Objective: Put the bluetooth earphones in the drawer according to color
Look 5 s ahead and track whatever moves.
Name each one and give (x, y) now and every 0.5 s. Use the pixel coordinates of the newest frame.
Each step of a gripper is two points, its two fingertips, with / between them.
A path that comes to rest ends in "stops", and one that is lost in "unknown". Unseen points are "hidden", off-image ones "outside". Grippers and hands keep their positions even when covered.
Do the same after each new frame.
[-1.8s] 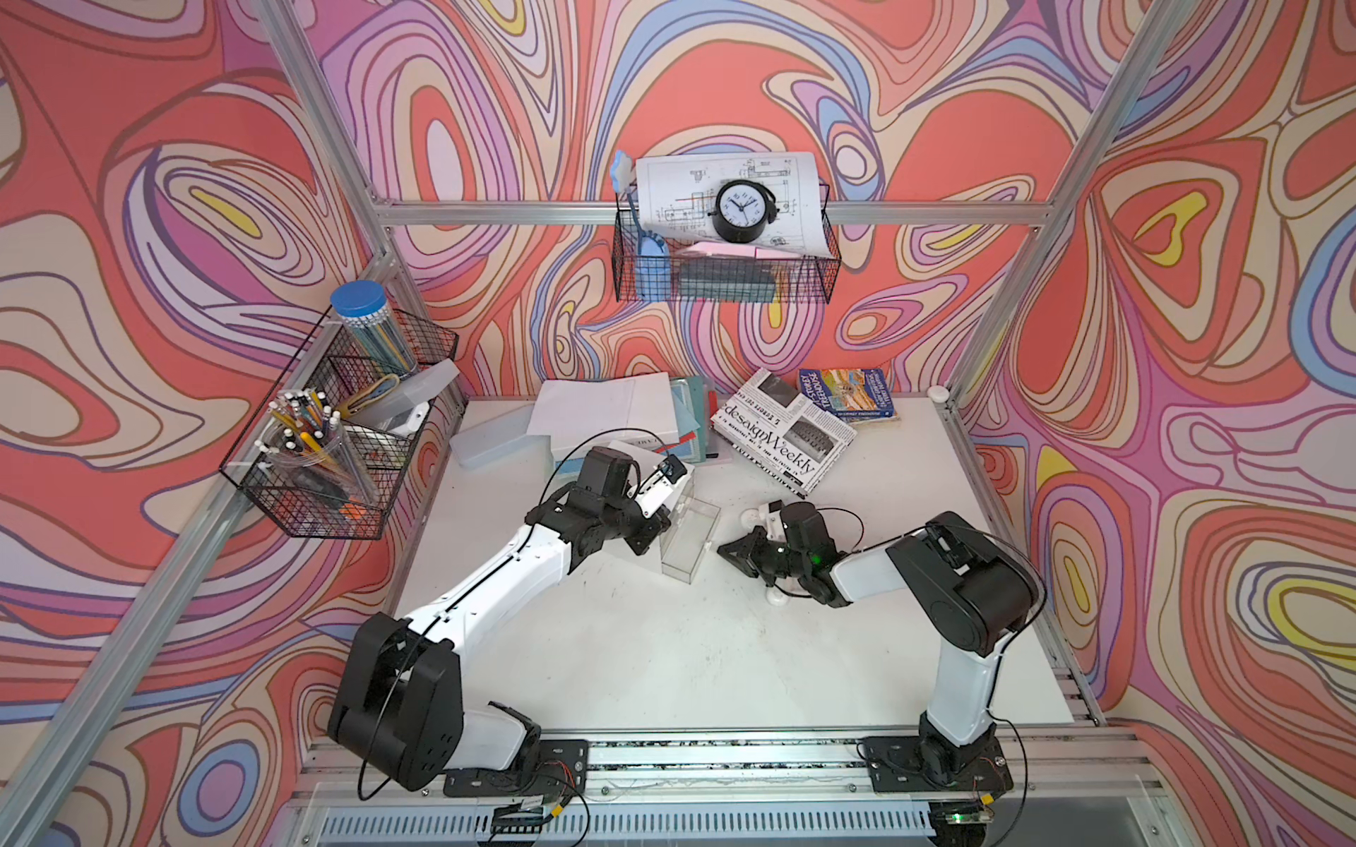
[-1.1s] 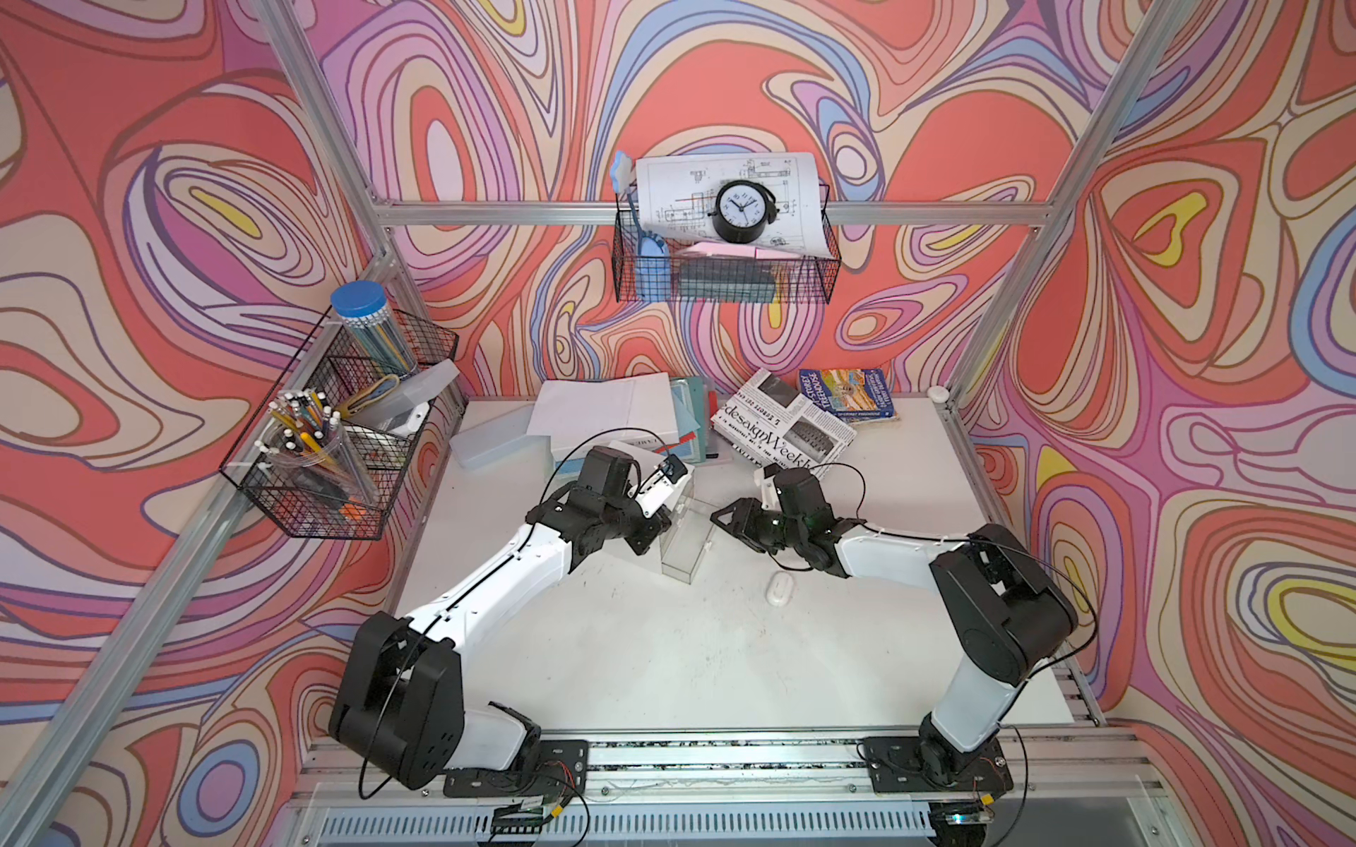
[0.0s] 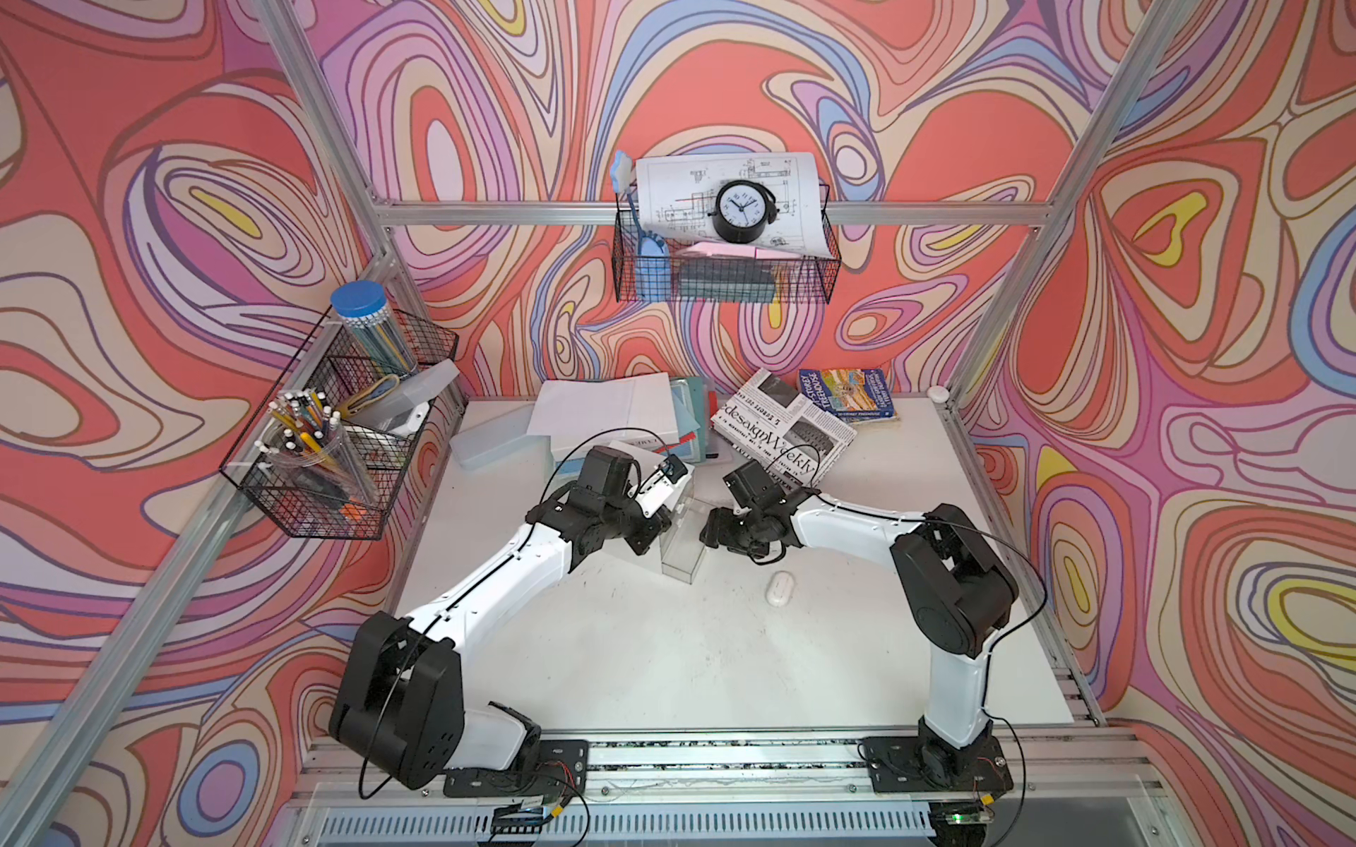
round white earphone case: hidden hidden hidden hidden (750, 519) (750, 519) (750, 519) (750, 519) (752, 519) (717, 521) (702, 524)
right gripper: (703, 544)/(703, 529) (708, 546)/(708, 531) (721, 544)/(719, 523) (740, 539)/(734, 509) (754, 548)/(746, 514) (758, 554)/(749, 521) (760, 554)/(753, 523) (762, 553)/(758, 523) (759, 529)/(755, 507) (720, 529)/(712, 509) (704, 532)/(695, 513)

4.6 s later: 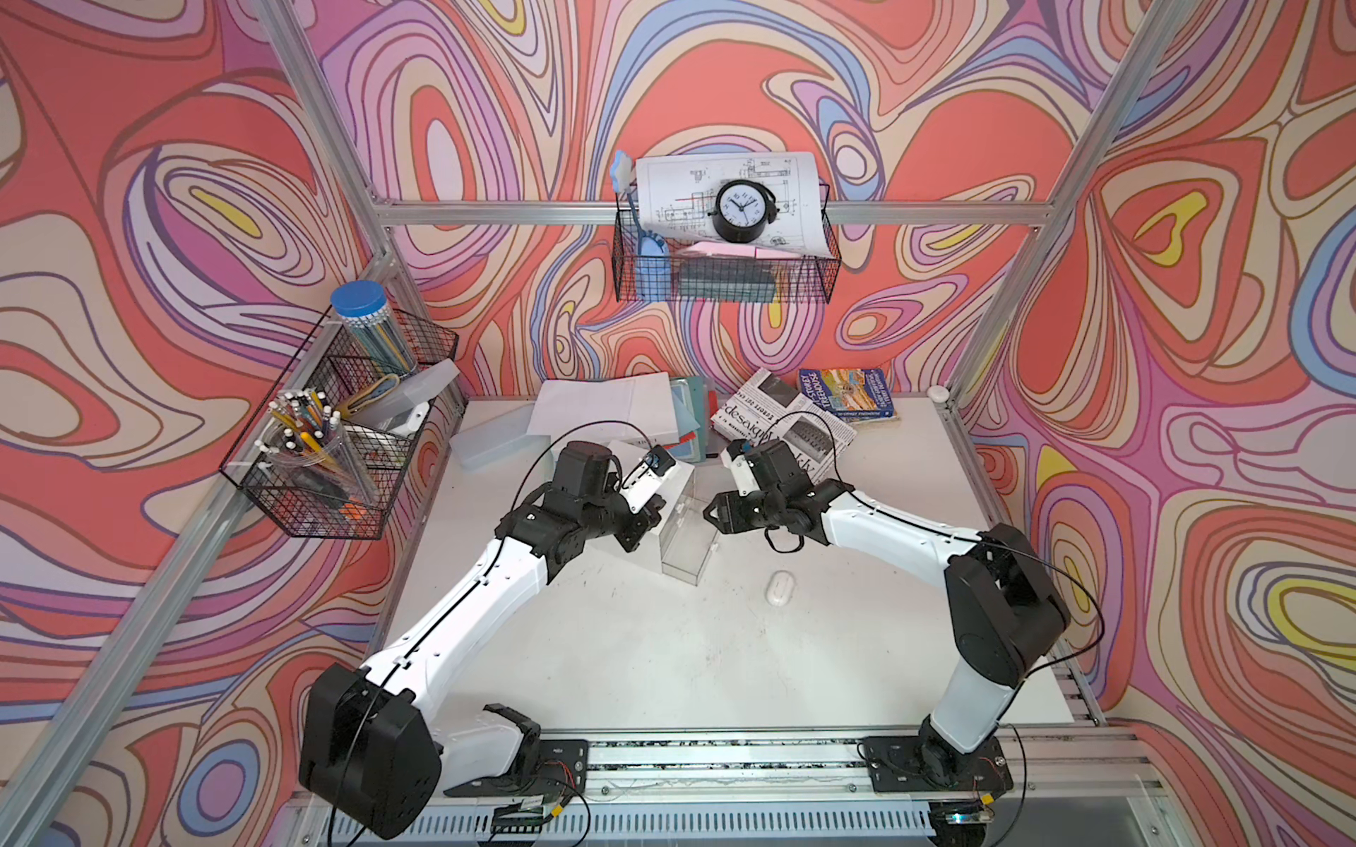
left gripper: (659, 515)/(653, 500) (659, 515)/(653, 498) (659, 515)/(653, 498) (659, 518)/(655, 501) (660, 523)/(656, 506) (665, 531)/(661, 512) (676, 544)/(670, 525) (678, 546)/(672, 525) (690, 550)/(676, 522) (692, 544)/(671, 513) (679, 527)/(656, 499)
right gripper: (714, 529)/(706, 510) (703, 532)/(695, 513) (699, 535)/(689, 517) (700, 538)/(686, 520) (710, 536)/(696, 515) (742, 527)/(739, 500) (737, 531)/(733, 504) (744, 529)/(739, 502) (746, 531)/(742, 504) (741, 524)/(735, 501) (724, 515)/(713, 496)

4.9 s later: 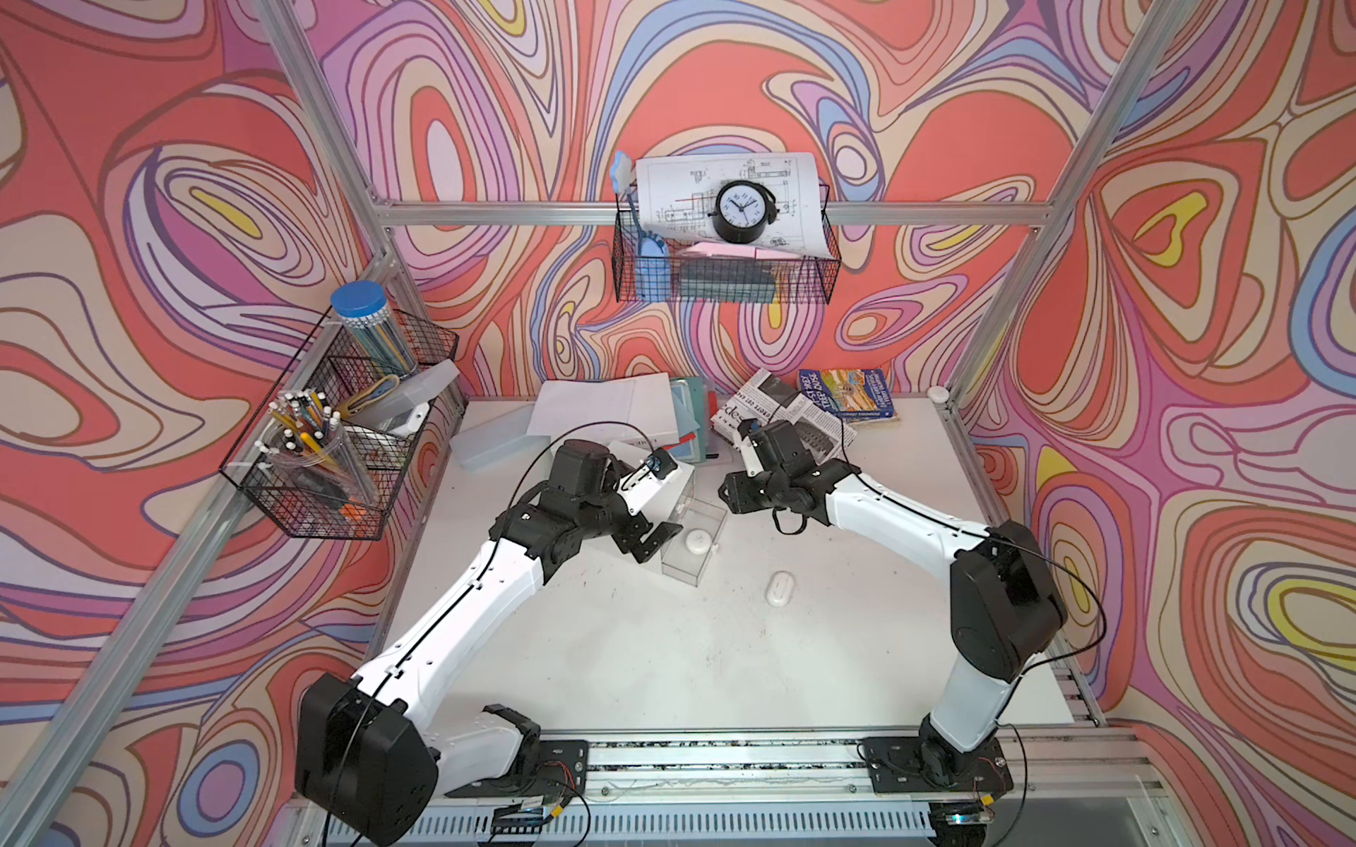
left gripper: (682, 527)/(659, 500) (672, 525)/(650, 496) (667, 525)/(645, 494) (670, 528)/(647, 496) (674, 530)/(650, 498) (684, 536)/(660, 504) (702, 552)/(677, 516) (706, 555)/(682, 520) (706, 555)/(682, 521) (702, 550)/(680, 518) (697, 544)/(674, 512)
right gripper: (729, 510)/(718, 491) (710, 526)/(698, 510) (697, 537)/(685, 521) (697, 539)/(685, 519) (710, 543)/(700, 515) (735, 557)/(730, 525) (752, 582)/(773, 570) (759, 592)/(800, 595) (765, 592)/(800, 594) (767, 578)/(798, 581) (752, 553)/(775, 553)

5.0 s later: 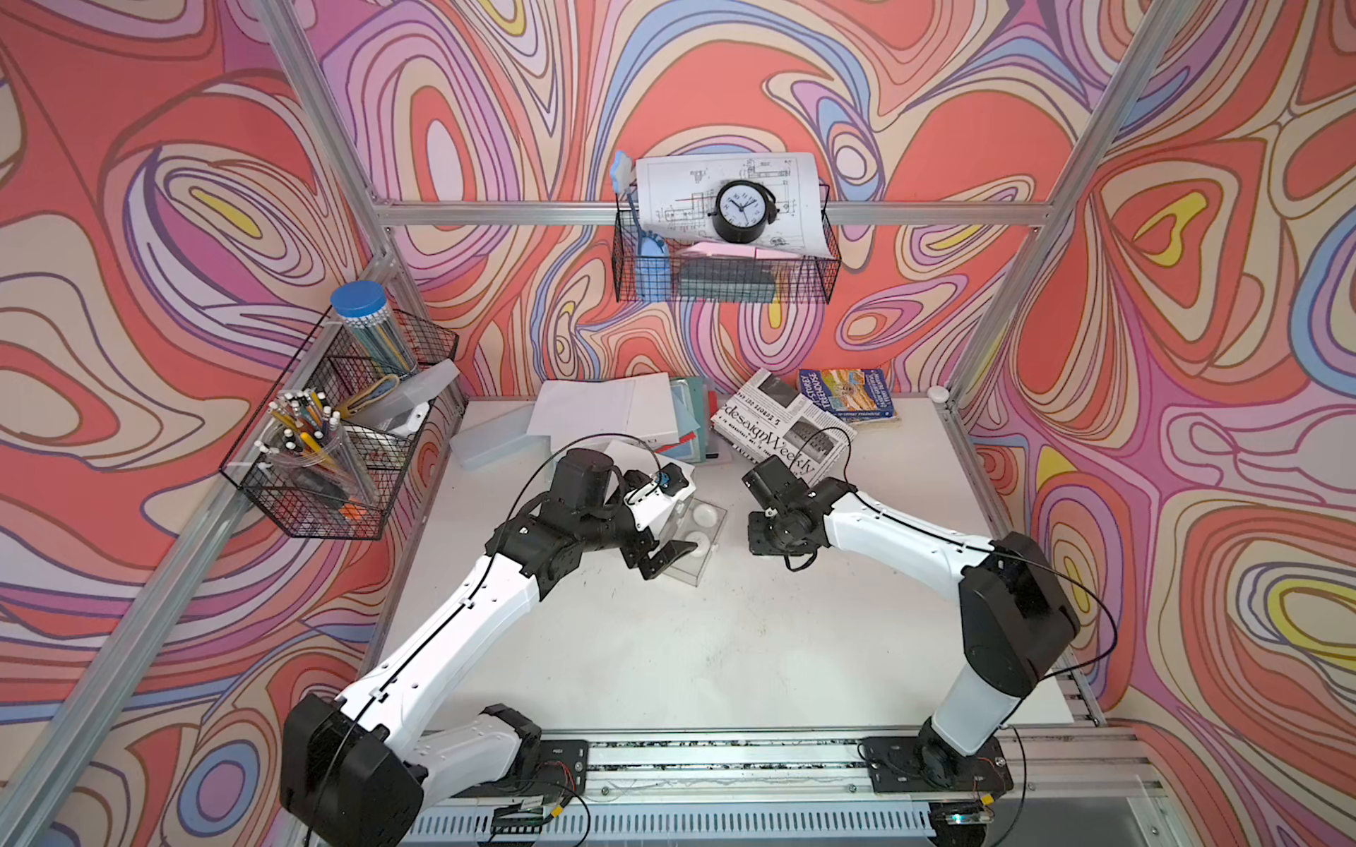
right gripper: (752, 553)/(775, 553) (716, 531)/(712, 510) (693, 538)/(686, 521) (686, 540)/(680, 523) (687, 539)/(679, 520) (707, 518)/(705, 500) (712, 508)/(713, 495) (706, 514)/(704, 502) (709, 511)/(706, 499) (717, 519)/(712, 507) (729, 544)/(722, 531)

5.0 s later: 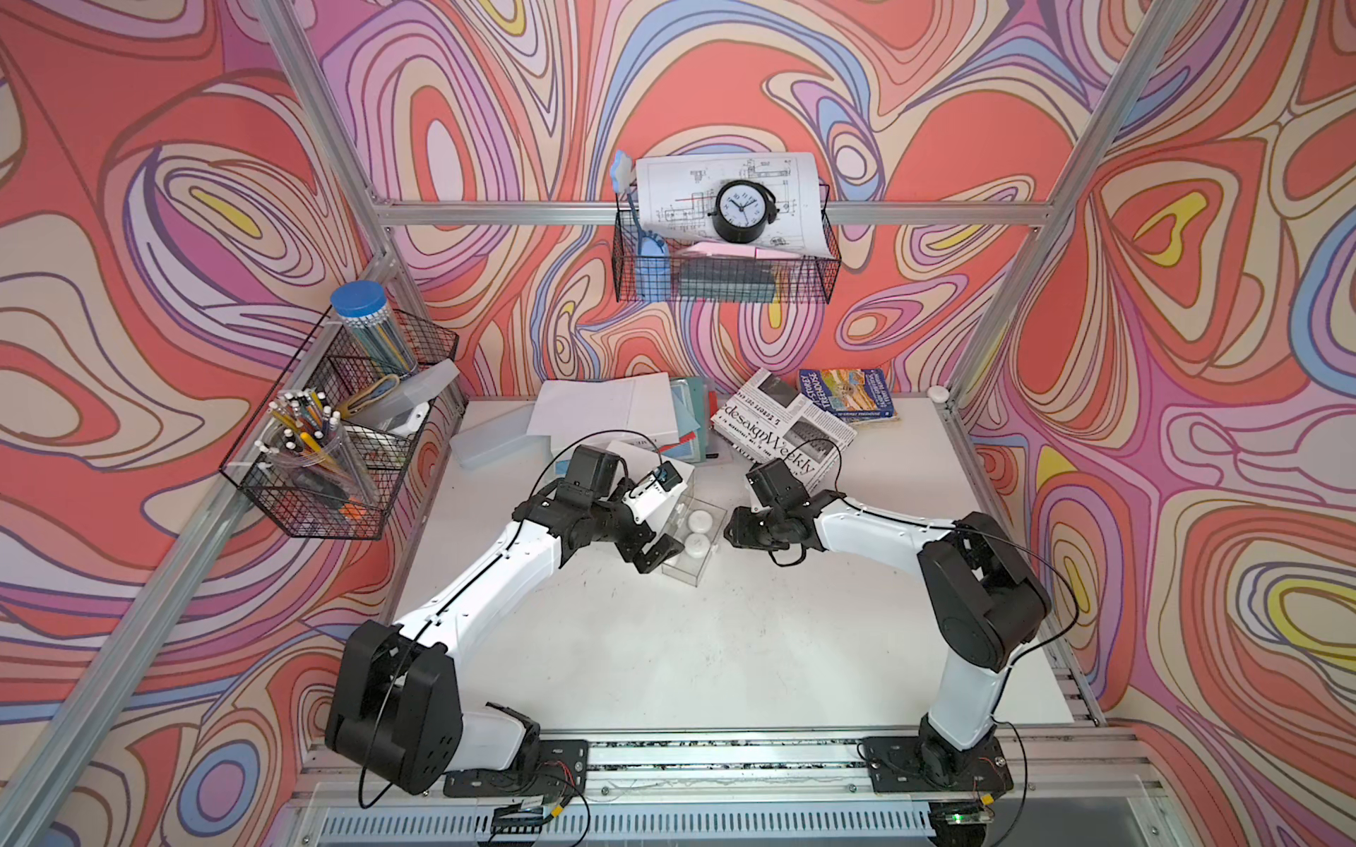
clear plastic drawer: (691, 540) (687, 539) (681, 537) (675, 534) stops
left gripper: (684, 546)/(663, 510) (686, 544)/(664, 509) (686, 541)/(665, 508) (686, 540)/(665, 508) (686, 542)/(665, 508) (687, 544)/(665, 508) (689, 539)/(665, 505) (682, 527)/(656, 497) (636, 509)/(603, 495) (592, 495)/(552, 496) (570, 509)/(511, 520)
right gripper: (729, 544)/(722, 531) (717, 542)/(715, 531) (705, 536)/(705, 529) (698, 532)/(698, 526) (691, 530)/(692, 524) (686, 530)/(689, 523) (690, 531)/(692, 524) (718, 525)/(718, 516) (765, 512)/(767, 497) (808, 500)/(812, 481) (827, 504)/(831, 485)

